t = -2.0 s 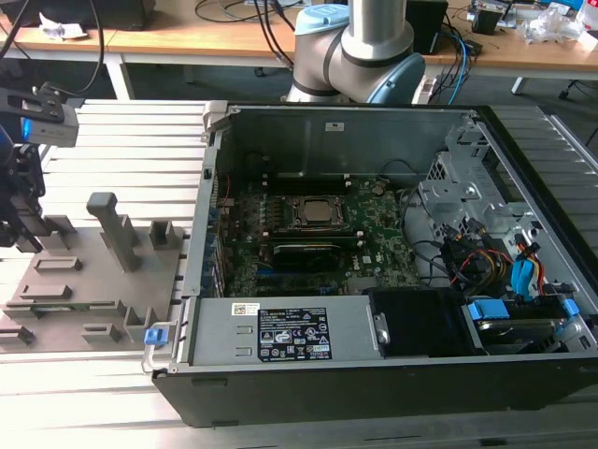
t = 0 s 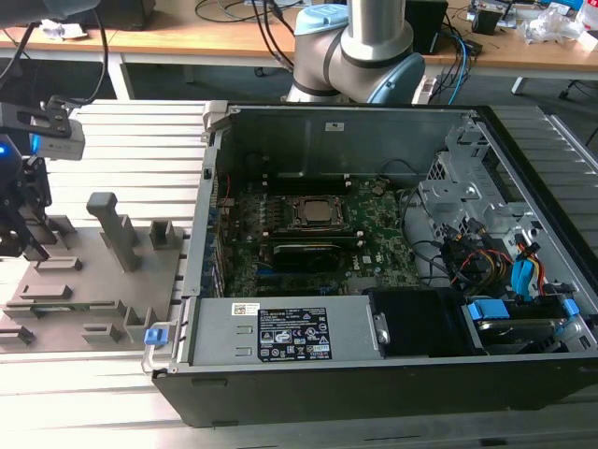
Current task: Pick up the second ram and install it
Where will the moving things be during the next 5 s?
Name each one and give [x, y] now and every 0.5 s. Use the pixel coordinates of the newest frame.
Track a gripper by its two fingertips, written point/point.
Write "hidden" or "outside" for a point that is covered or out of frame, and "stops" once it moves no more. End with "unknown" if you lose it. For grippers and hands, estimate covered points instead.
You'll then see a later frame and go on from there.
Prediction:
black robot gripper: [41, 260]/[50, 243] [40, 264]/[49, 247] [40, 267]/[48, 250] [39, 271]/[48, 253] [39, 274]/[48, 256] [40, 276]/[49, 258] [42, 277]/[51, 261] [43, 280]/[53, 263] [45, 283]/[55, 266] [47, 285]/[56, 268] [48, 288]/[57, 271]

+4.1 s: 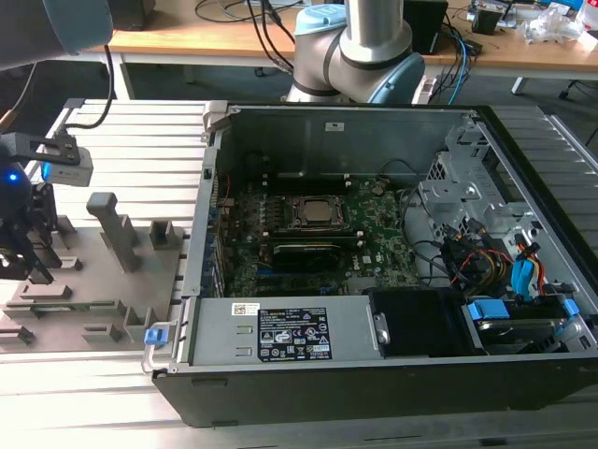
black robot gripper: [46, 283]/[55, 267] [47, 285]/[56, 268] [48, 289]/[57, 272] [50, 295]/[58, 279] [51, 300]/[59, 283] [52, 302]/[61, 285] [54, 306]/[62, 289] [56, 311]/[64, 294] [58, 313]/[66, 296] [60, 316]/[68, 299] [63, 319]/[70, 302]

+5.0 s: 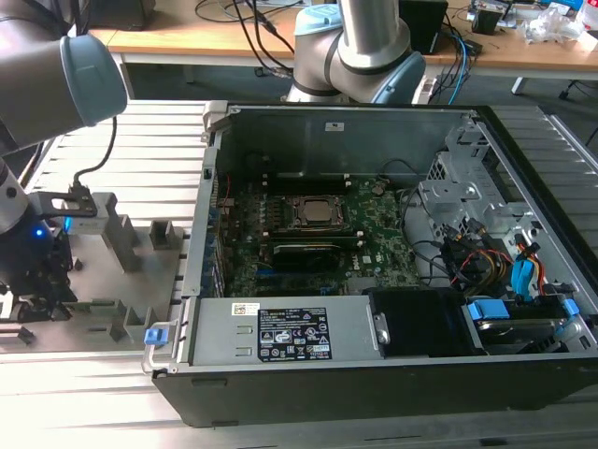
black robot gripper: [63, 319]/[70, 302] [63, 320]/[71, 302] [63, 320]/[71, 302] [63, 318]/[70, 302] [64, 313]/[67, 304] [64, 311]/[66, 305] [64, 311]/[66, 305] [64, 311]/[66, 305] [62, 308]/[64, 303] [60, 305]/[62, 299] [58, 304]/[60, 298]

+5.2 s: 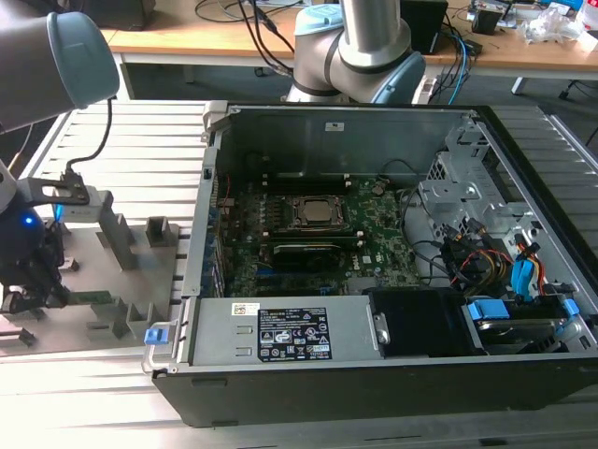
green RAM stick: [54, 299] [52, 297] [51, 295] [50, 293] [46, 289] [43, 284] [39, 280] [35, 275] [32, 271] [28, 266] [23, 260]
black robot gripper: [57, 303]/[59, 297] [55, 301]/[57, 295] [53, 299]/[55, 293] [51, 297]/[53, 291] [48, 293]/[50, 288] [44, 289]/[46, 283] [40, 284]/[42, 279] [36, 280]/[38, 275] [33, 276]/[35, 270] [29, 271]/[31, 265] [24, 266]/[26, 260]

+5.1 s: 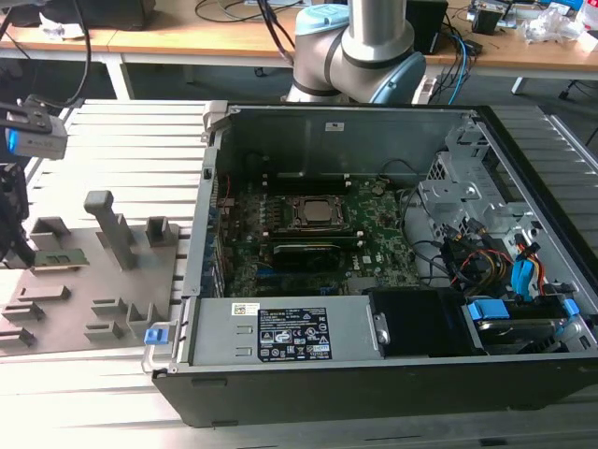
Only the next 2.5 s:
green RAM stick: [22, 259] [20, 256] [14, 246] [7, 233] [5, 215] [2, 198]
black robot gripper: [23, 265]/[25, 259] [20, 261]/[22, 256] [14, 252]/[16, 246] [7, 239]/[9, 233] [5, 221]/[6, 215] [2, 203]/[3, 197]

